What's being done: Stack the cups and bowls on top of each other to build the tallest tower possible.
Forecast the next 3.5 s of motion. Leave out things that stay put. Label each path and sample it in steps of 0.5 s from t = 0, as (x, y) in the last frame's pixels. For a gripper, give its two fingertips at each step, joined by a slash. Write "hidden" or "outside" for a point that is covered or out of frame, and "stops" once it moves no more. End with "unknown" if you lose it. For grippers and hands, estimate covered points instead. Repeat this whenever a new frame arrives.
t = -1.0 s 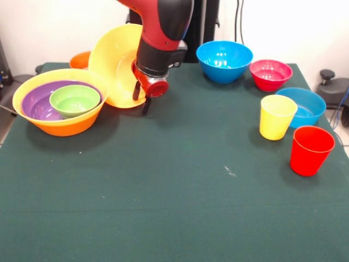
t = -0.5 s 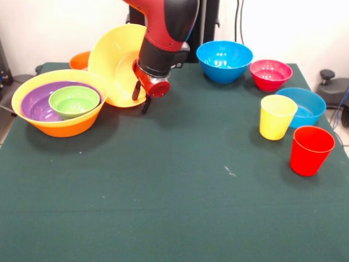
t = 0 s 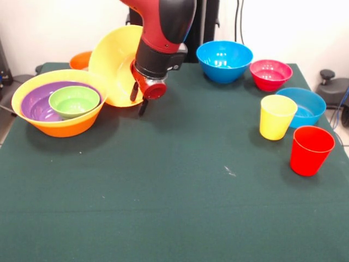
large yellow bowl: (125, 66) (136, 68) (126, 71) stops
gripper: (140, 114)/(134, 104) (140, 117)/(134, 106) (141, 120)/(135, 109) stops

